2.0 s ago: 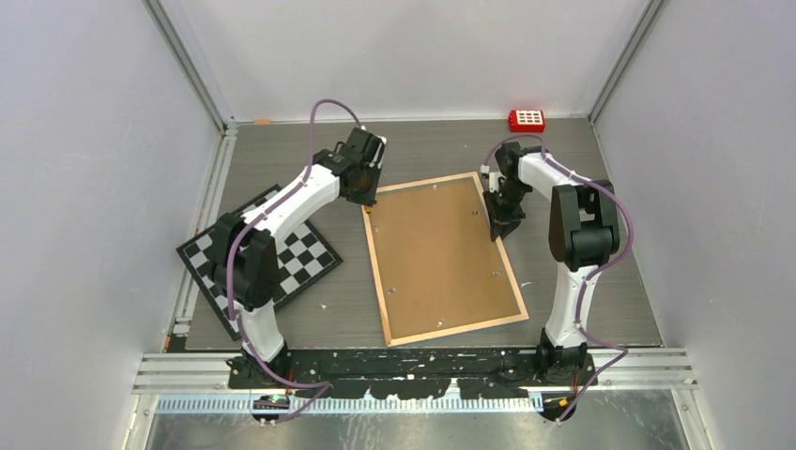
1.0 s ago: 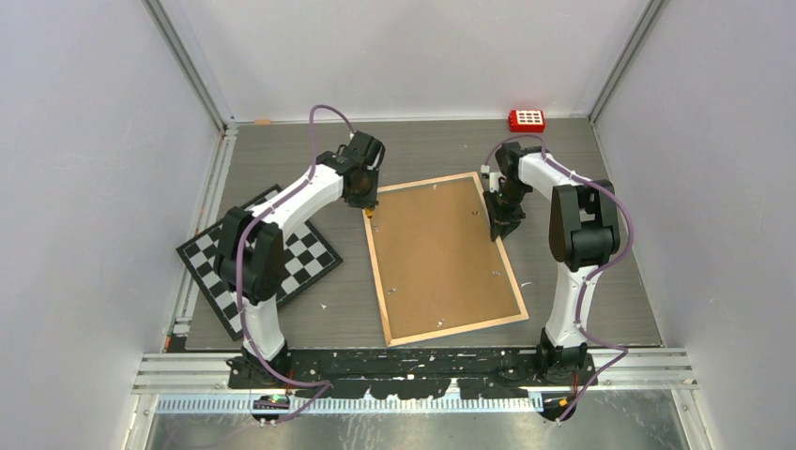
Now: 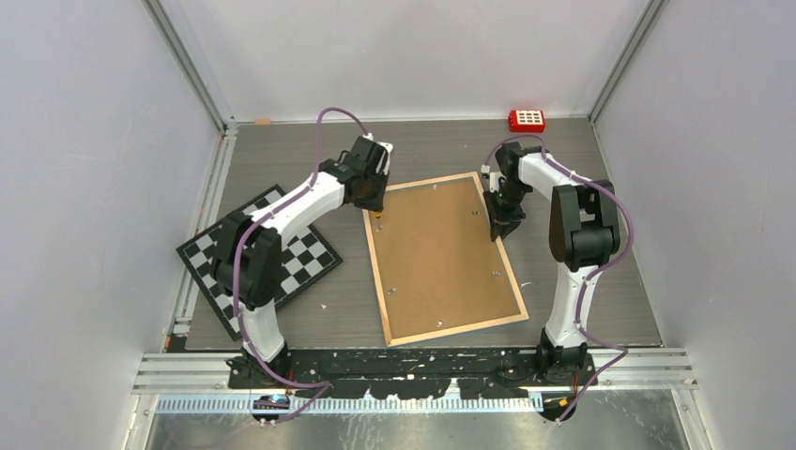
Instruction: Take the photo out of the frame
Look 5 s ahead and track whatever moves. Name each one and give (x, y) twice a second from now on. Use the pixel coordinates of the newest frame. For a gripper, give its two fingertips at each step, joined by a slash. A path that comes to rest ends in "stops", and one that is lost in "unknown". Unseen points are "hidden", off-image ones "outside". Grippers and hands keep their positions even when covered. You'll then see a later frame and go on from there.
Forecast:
blue wooden picture frame: (439, 256) (439, 256) (455, 244) (451, 246) (438, 261) (430, 269) stops
orange-handled screwdriver: (377, 215) (394, 224) (380, 204) (372, 203) (368, 203) (372, 202) (372, 202) (373, 202) (375, 203) (387, 205) (384, 205)
robot's left gripper: (377, 208)/(382, 210) (392, 218)/(396, 219) (377, 196)/(381, 198) (368, 193)/(372, 194) (361, 193)/(365, 194) (370, 195)/(375, 196) (368, 196)/(372, 197) (368, 197)/(372, 198) (371, 196)/(375, 198) (389, 200)/(392, 201) (382, 198)/(386, 200)
robot's right gripper: (493, 240)/(499, 239) (494, 239)/(499, 239) (504, 219)/(509, 218) (494, 209)/(497, 206) (472, 215)/(474, 212) (458, 219)/(459, 215) stops

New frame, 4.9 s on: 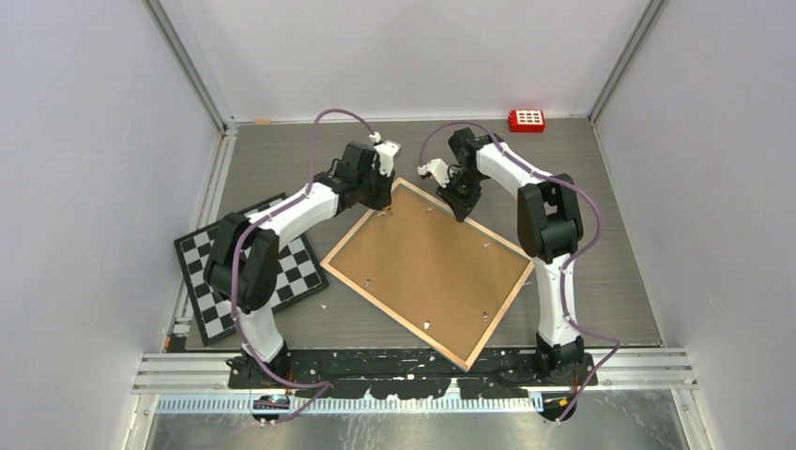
blue wooden picture frame: (430, 269) (430, 269) (430, 270) (431, 269) (437, 260) (446, 235) (432, 241) (422, 252) stops
orange-handled screwdriver: (386, 205) (376, 203) (374, 205) (374, 204) (374, 189) (359, 175) (378, 163) (399, 174) stops
robot's left gripper: (385, 199)/(388, 201) (375, 195)/(379, 197) (375, 199)/(379, 202) (375, 201)/(379, 203) (375, 183)/(378, 185) (356, 167)/(360, 169) (377, 155)/(380, 158) (400, 168)/(402, 170) stops
robot's right gripper: (459, 220)/(461, 216) (459, 220)/(461, 216) (459, 221)/(461, 217) (458, 221)/(461, 218) (468, 214)/(471, 212) (492, 203)/(497, 202) (479, 210)/(483, 208) (467, 218)/(471, 217) stops

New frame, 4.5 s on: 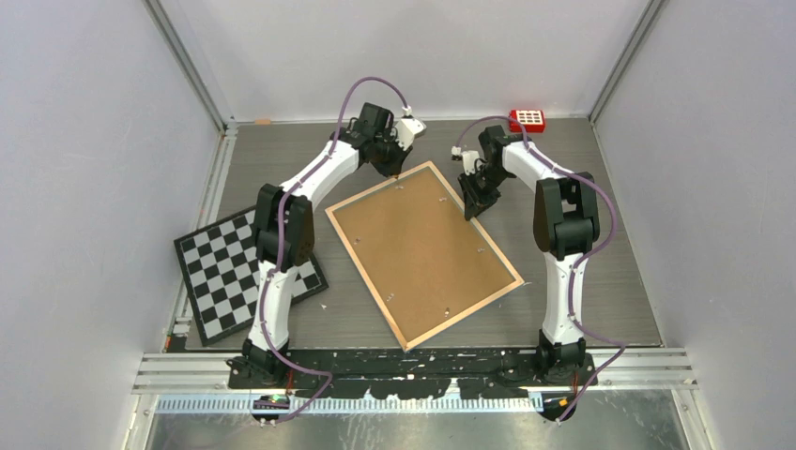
blue wooden picture frame: (422, 252) (421, 254) (420, 256) (422, 262) (424, 267) (430, 254) (439, 236) (439, 236) (440, 236) (441, 236) (436, 232)
orange-handled screwdriver: (396, 175) (394, 178) (393, 181) (390, 190) (385, 198) (366, 206) (344, 236) (341, 249) (338, 246) stops
robot's left gripper: (397, 169)/(400, 172) (398, 172)/(400, 175) (396, 176)/(398, 180) (393, 185)/(394, 189) (389, 193)/(388, 197) (367, 187)/(369, 190) (345, 238)/(346, 241) (344, 247)/(346, 248) (332, 234)/(340, 238) (329, 204)/(341, 212) (384, 226)/(390, 246)
robot's right gripper: (467, 219)/(471, 217) (467, 218)/(471, 217) (466, 220)/(470, 219) (465, 224)/(469, 222) (465, 226)/(469, 224) (476, 218)/(480, 217) (488, 211)/(493, 211) (489, 211)/(494, 211) (490, 211)/(495, 211) (494, 213)/(498, 214) (495, 223)/(500, 225)

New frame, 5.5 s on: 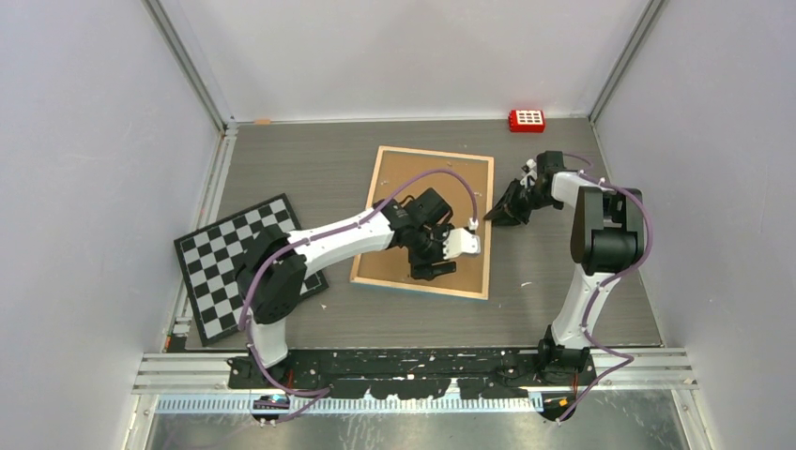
blue wooden picture frame: (425, 223) (425, 213) (428, 212) (428, 209) (425, 206) (428, 204) (431, 202) (449, 193) (478, 181) (515, 163) (519, 145)
robot's left gripper: (431, 256)/(432, 278) (444, 272)/(442, 291) (448, 279)/(448, 281) (458, 272)/(458, 274) (465, 263)/(465, 265) (470, 259)/(470, 261) (470, 256)/(473, 268) (439, 198)/(455, 229) (394, 193)/(416, 222) (367, 190)/(392, 219) (348, 191)/(377, 211)
robot's right gripper: (489, 219)/(492, 222) (487, 212)/(494, 219) (490, 218)/(503, 231) (482, 240)/(490, 257) (479, 240)/(483, 257) (479, 243)/(480, 251) (481, 248)/(483, 253) (497, 232)/(501, 236) (528, 216)/(536, 218) (562, 191)/(573, 191) (558, 166)/(568, 162)

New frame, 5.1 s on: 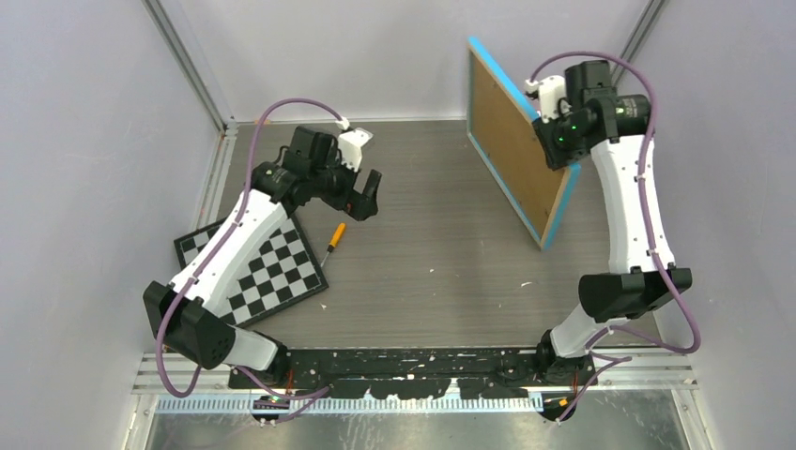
blue wooden picture frame: (519, 143) (502, 149) (490, 155) (478, 162) (469, 164) (463, 174) (452, 194) (444, 220) (444, 240) (440, 240) (436, 241)
hot air balloon photo: hidden hidden hidden hidden hidden hidden hidden (447, 218) (449, 238) (445, 239) (443, 239)
robot's left gripper: (346, 191)/(376, 209) (358, 176)/(386, 170) (393, 159)/(416, 139) (419, 155)/(442, 133) (425, 144)/(448, 121) (427, 150)/(438, 139) (406, 188)/(413, 181) (394, 215)/(399, 210) (385, 232)/(390, 228) (382, 231)/(387, 227) (372, 230)/(386, 223)
robot's right gripper: (551, 164)/(561, 159) (524, 181)/(533, 175) (506, 188)/(514, 181) (500, 194)/(507, 187) (491, 200)/(499, 193) (478, 209)/(485, 201) (450, 256)/(469, 228) (461, 230)/(484, 214) (488, 233)/(515, 235) (497, 237)/(524, 243) (499, 240)/(525, 247)

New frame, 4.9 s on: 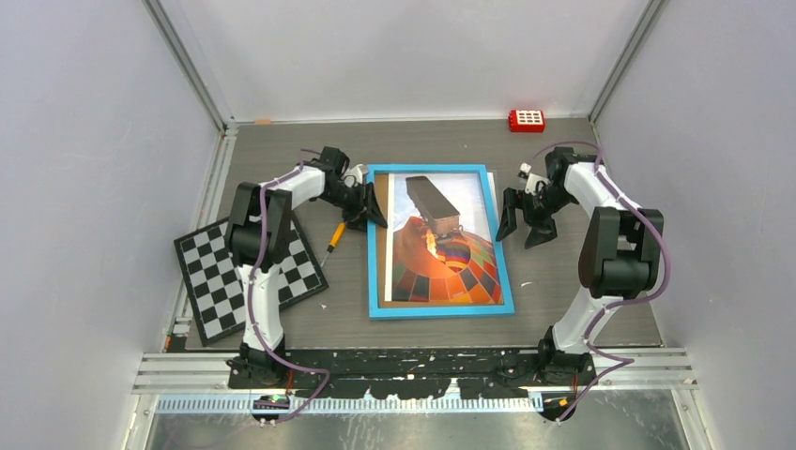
blue wooden picture frame: (437, 241) (435, 241) (436, 241) (439, 237) (434, 234) (432, 232) (432, 232) (433, 232) (440, 232) (456, 237) (452, 246)
robot's left gripper: (376, 231)/(386, 225) (356, 220)/(382, 212) (364, 212)/(391, 207) (386, 196)/(412, 195) (396, 180)/(421, 182) (362, 175)/(390, 177) (349, 254)/(376, 244) (350, 285)/(377, 271) (362, 280)/(388, 267) (370, 260)/(396, 247) (370, 220)/(399, 212)
robot's right gripper: (499, 239)/(525, 246) (502, 241)/(529, 247) (497, 254)/(524, 261) (483, 264)/(509, 274) (469, 280)/(497, 284) (493, 232)/(519, 230) (474, 168)/(500, 166) (467, 166)/(492, 163) (468, 176)/(491, 174) (503, 209)/(525, 203) (520, 264)/(541, 260)

